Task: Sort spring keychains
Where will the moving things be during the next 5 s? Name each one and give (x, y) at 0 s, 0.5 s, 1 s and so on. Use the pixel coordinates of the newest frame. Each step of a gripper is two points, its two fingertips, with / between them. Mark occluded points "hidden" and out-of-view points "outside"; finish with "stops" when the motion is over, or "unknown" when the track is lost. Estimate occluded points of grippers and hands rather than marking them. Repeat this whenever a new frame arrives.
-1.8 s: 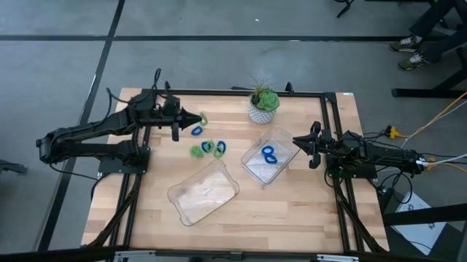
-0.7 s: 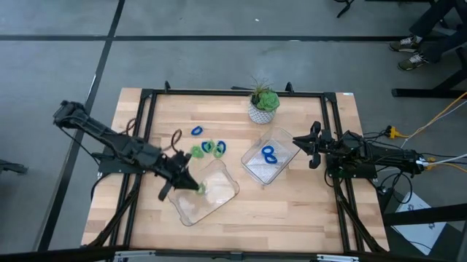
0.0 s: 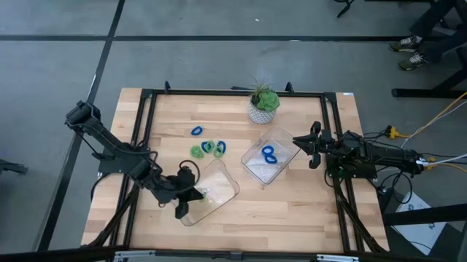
green spring keychain: (203, 196) (203, 189) (205, 186) (207, 183) stops
robot's left gripper: (203, 197)/(203, 197) (205, 189)/(205, 190) (205, 181)/(206, 185) (205, 177)/(207, 186) (208, 155)/(212, 161) (191, 140)/(197, 144) (187, 141)/(193, 145) (190, 145)/(195, 149) (188, 146)/(193, 151) stops

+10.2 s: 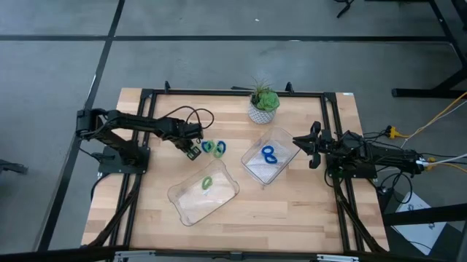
green spring keychain: (194, 148) (198, 143) (201, 137) (205, 131) (200, 164) (202, 191) (205, 197) (205, 197) (208, 197) stops
robot's left gripper: (188, 146)/(188, 146) (194, 128)/(194, 128) (207, 111)/(207, 111) (209, 126)/(209, 126) (204, 157)/(204, 157) (208, 190)/(208, 190) (209, 189)/(209, 189) (206, 185)/(206, 189) (205, 176)/(205, 185) (212, 165)/(213, 174) (219, 135)/(222, 143)

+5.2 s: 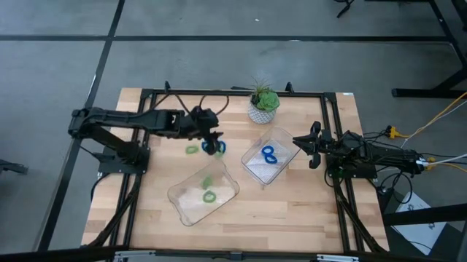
blue spring keychain: hidden (196, 131) (196, 131) (196, 131) (196, 131) hidden hidden hidden (233, 104) (249, 110) (258, 129)
robot's left gripper: (218, 126)/(222, 133) (212, 117)/(218, 121) (200, 117)/(205, 121) (191, 123)/(196, 128) (192, 126)/(196, 132) (194, 130)/(196, 132) (197, 127)/(197, 127) (210, 115)/(210, 115) (232, 103)/(232, 103) (247, 110)/(247, 110) (253, 130)/(253, 130)

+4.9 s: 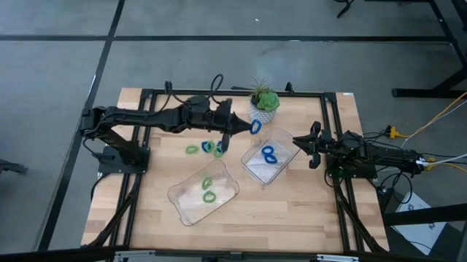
blue spring keychain: (255, 127) (266, 138) (270, 146) (265, 155) (261, 163) (258, 167) stops
robot's left gripper: (252, 127)/(252, 127) (263, 137)/(263, 137) (266, 146)/(266, 146) (265, 152)/(265, 152) (265, 149)/(265, 153) (260, 132)/(260, 140) (232, 112)/(234, 119) (219, 126)/(220, 132) (209, 125)/(211, 129) (192, 134)/(194, 138) (185, 140)/(187, 143)

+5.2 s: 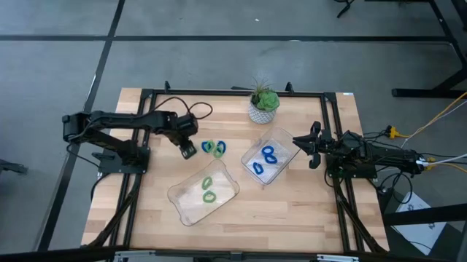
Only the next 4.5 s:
green spring keychain: hidden hidden hidden hidden (194, 132) (201, 116) (206, 110) (208, 124) (203, 153) (196, 172)
robot's left gripper: (189, 144)/(191, 148) (189, 145)/(191, 149) (187, 147)/(189, 151) (189, 148)/(189, 148) (192, 134)/(192, 134) (198, 116)/(198, 116) (203, 110)/(203, 110) (207, 124)/(207, 124) (201, 154)/(201, 154) (192, 172)/(192, 172)

